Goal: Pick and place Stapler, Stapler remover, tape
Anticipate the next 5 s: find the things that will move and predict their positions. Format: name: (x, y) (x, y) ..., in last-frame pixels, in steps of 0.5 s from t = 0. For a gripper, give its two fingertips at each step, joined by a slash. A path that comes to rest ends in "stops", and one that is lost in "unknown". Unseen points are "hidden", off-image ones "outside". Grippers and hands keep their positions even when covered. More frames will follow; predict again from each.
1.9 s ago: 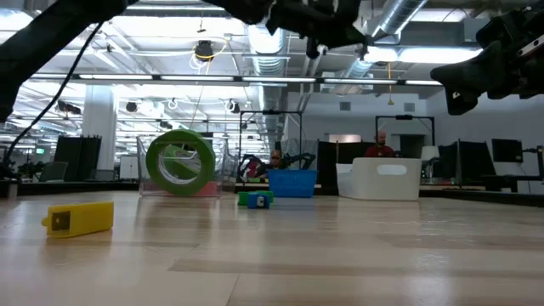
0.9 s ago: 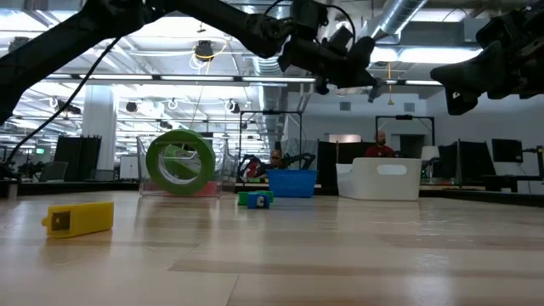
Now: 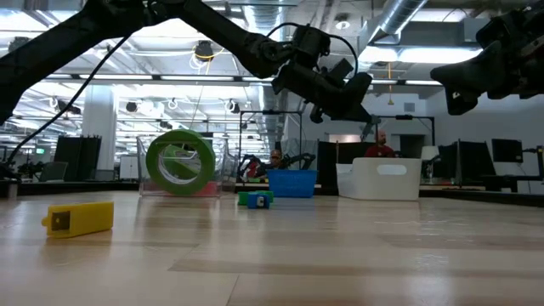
robot's left gripper: (369, 116)/(370, 116) (369, 115)/(374, 114) (368, 98)/(376, 95) (360, 61)/(369, 54) (339, 56)/(344, 45) (294, 94)/(289, 86) (263, 127)/(253, 120) (217, 109)/(194, 98) (163, 74)/(117, 59) (116, 1)/(45, 9) (113, 17)/(36, 26)

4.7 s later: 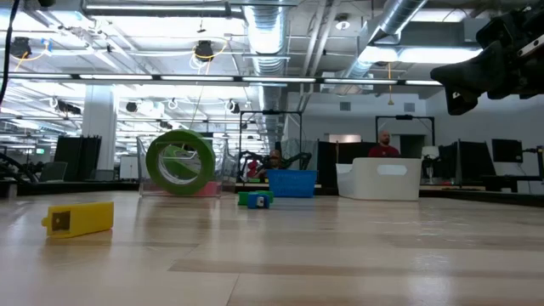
yellow stapler: (79, 219) (79, 219) (79, 219) (79, 219) (79, 219) (78, 219) (77, 219) (71, 219) (72, 219) (101, 103) (171, 25)
robot's left gripper: outside (111, 53)/(32, 62) (90, 67)/outside (103, 84)/outside (152, 189)/(64, 201) (112, 209)/(14, 221) (105, 208)/(31, 219) (90, 209)/(50, 215) (90, 209)/(50, 215) (116, 115)/(78, 122) (183, 22)/(156, 28)

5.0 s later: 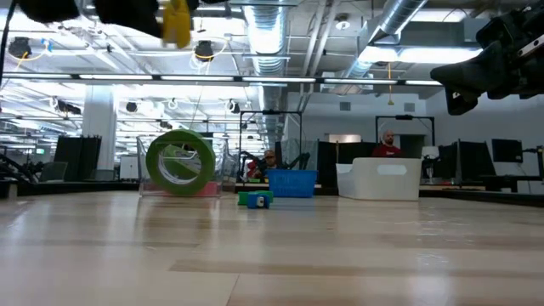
yellow stapler: (176, 21) (235, 51) (263, 69) (273, 62) (281, 97) (284, 120) (281, 119) hidden hidden hidden hidden
robot's left gripper: (188, 23)/(161, 28) (241, 51)/(227, 55) (266, 69)/(260, 73) (270, 59)/(270, 63) (280, 98)/(281, 100) (279, 121)/(281, 124) (279, 119)/(280, 121) (278, 118)/(281, 122) (283, 100)/(287, 103) (289, 98)/(291, 98) (285, 113)/(281, 112)

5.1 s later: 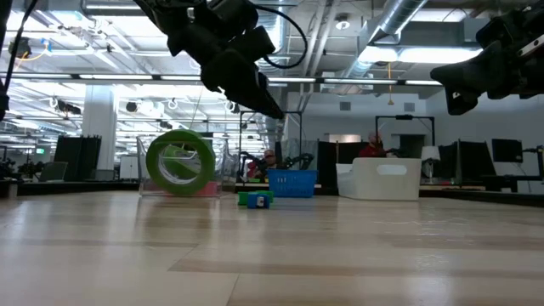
teal-green stapler: (264, 197) (264, 197) (264, 197) (264, 197) (264, 197) (263, 197) (264, 193) (273, 165) (285, 124) (286, 114) (286, 133)
robot's left gripper: (283, 115)/(278, 114) (274, 108)/(267, 104) (275, 139)/(261, 139) (274, 168)/(257, 171) (275, 189)/(258, 193) (272, 195)/(259, 198) (270, 194)/(262, 196) (277, 170)/(270, 172) (292, 118)/(290, 121) (288, 106)/(289, 110) (287, 126)/(288, 130)

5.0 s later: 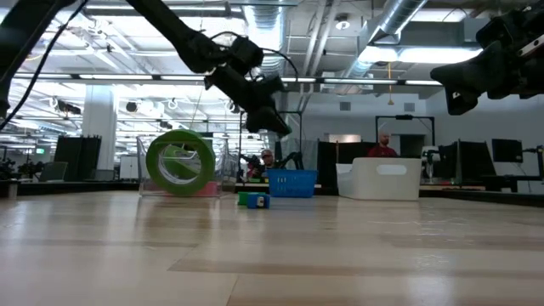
robot's left gripper: (287, 126)/(288, 130) (291, 138)/(291, 142) (288, 138)/(291, 145) (293, 111)/(297, 116) (302, 107)/(305, 110) (302, 120)/(299, 121) (279, 133)/(278, 129) (247, 167)/(238, 162) (255, 170)/(244, 166) (255, 190)/(247, 190) (254, 201)/(246, 201)

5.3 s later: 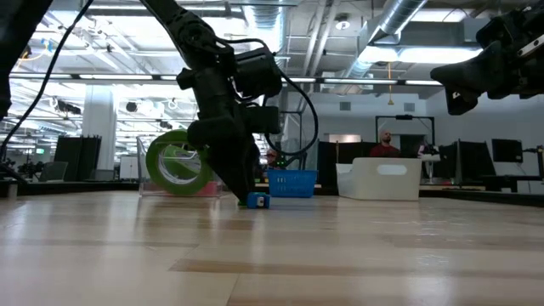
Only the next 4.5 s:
green stapler: (250, 199) (250, 199) (255, 186) (266, 164) (276, 140) (282, 117) (286, 113) (286, 138) hidden hidden
robot's left gripper: (253, 201)/(246, 202) (251, 202)/(247, 202) (253, 191)/(251, 191) (261, 166)/(259, 165) (273, 141)/(273, 140) (281, 115)/(282, 114) (284, 111)/(286, 110) (285, 142)/(287, 141) stops

